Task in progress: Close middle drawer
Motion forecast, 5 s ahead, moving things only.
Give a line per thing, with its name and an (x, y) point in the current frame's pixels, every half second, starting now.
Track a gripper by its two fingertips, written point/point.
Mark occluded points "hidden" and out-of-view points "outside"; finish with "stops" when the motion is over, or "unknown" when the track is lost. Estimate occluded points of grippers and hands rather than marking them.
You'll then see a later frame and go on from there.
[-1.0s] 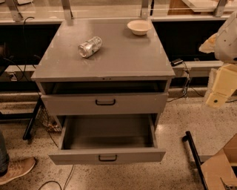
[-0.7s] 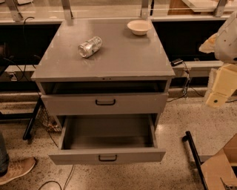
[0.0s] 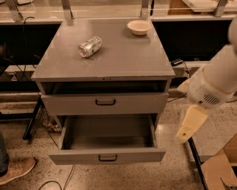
gray drawer with black handle: (107, 141) (107, 141) (107, 141) (107, 141) (107, 141) (107, 141) (107, 141) (107, 140) (107, 139) (107, 138) (108, 136)
robot gripper: (178, 141)/(178, 89) (166, 152)/(168, 104) (153, 162)/(157, 119) (143, 171)/(149, 134) (140, 176)/(147, 148) (138, 169)/(144, 148) (136, 165)/(143, 151) (136, 163)/(143, 151) (135, 160)/(142, 148) (135, 159)/(142, 148) (135, 157)/(142, 147)

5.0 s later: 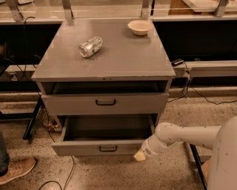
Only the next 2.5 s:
gray drawer with black handle: (108, 136) (108, 133) (108, 130) (108, 127) stops
robot gripper: (135, 157)/(142, 147) (136, 149)/(143, 141) (136, 142)/(143, 135) (135, 138)/(142, 131) (137, 137)/(143, 130) (138, 137)/(144, 131)

